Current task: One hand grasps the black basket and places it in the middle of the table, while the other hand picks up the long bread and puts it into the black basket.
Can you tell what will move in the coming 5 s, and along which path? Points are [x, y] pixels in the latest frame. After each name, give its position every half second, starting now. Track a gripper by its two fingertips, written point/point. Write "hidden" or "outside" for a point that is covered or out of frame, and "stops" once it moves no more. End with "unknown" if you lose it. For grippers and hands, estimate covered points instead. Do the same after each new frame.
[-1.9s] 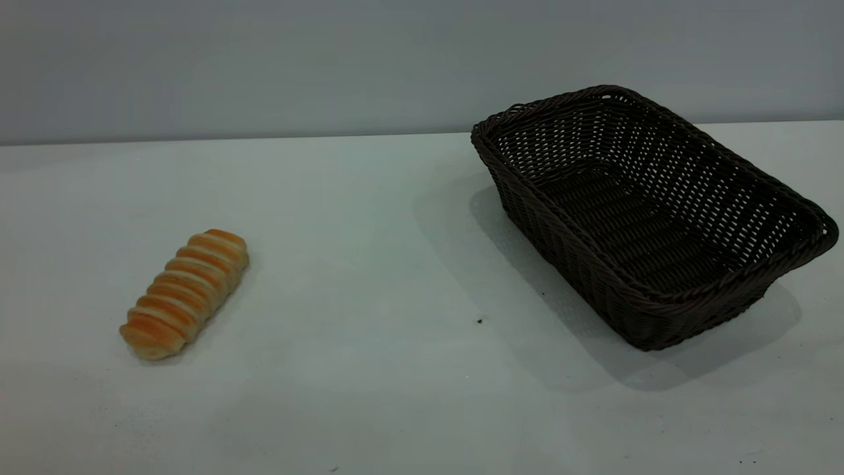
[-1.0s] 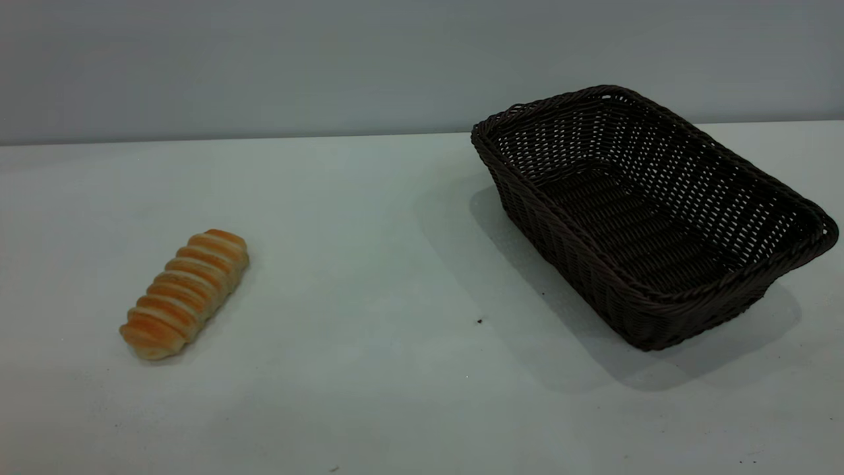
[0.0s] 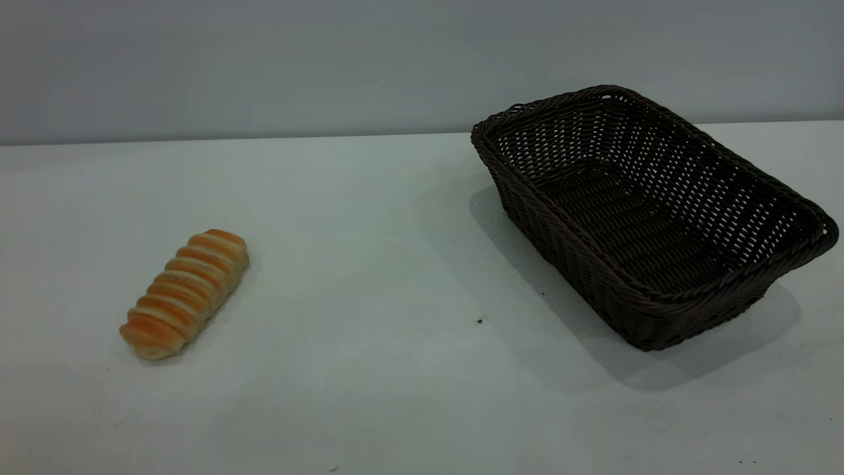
black wicker basket: [651, 218] [651, 218] [651, 218] [651, 218] [648, 215] [645, 213] [644, 212] [644, 212] [565, 233] [483, 255] [462, 261]
robot's right gripper: outside outside [819, 155]/outside [698, 254]/[747, 296] [674, 259]/[715, 302] [664, 271]/[708, 314] [683, 260]/[723, 304] [715, 280]/[737, 315] [671, 264]/[678, 271] [606, 258]/[614, 261] [596, 245]/[625, 253]

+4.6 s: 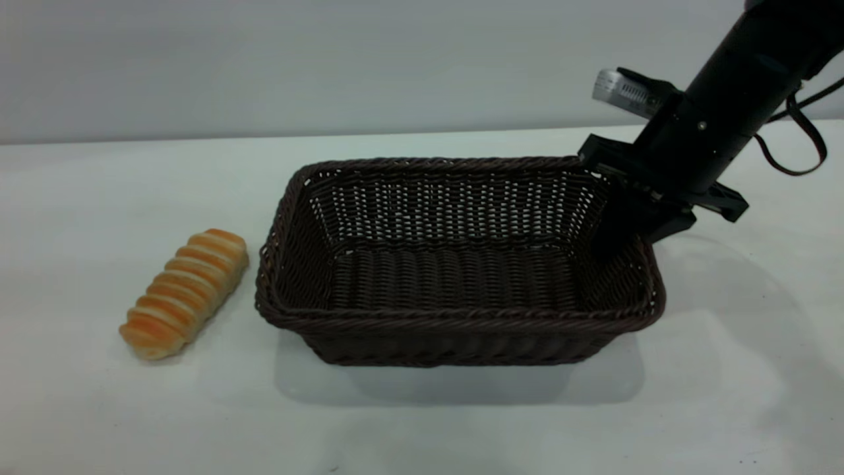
long striped bread: [185, 294] [185, 294] [185, 293] [182, 267] [197, 189] [329, 230] [462, 270] stops
robot's left gripper: outside outside/[13, 162] [99, 260]/[154, 255] [177, 295]/[207, 294] [170, 102]/[180, 102] [427, 171]/[436, 173] [413, 196]/[472, 214] outside/[259, 15] outside outside outside
robot's right gripper: [600, 252]/[607, 255] [604, 224]/[646, 235] [715, 12]/[772, 26] outside outside outside outside outside outside outside outside

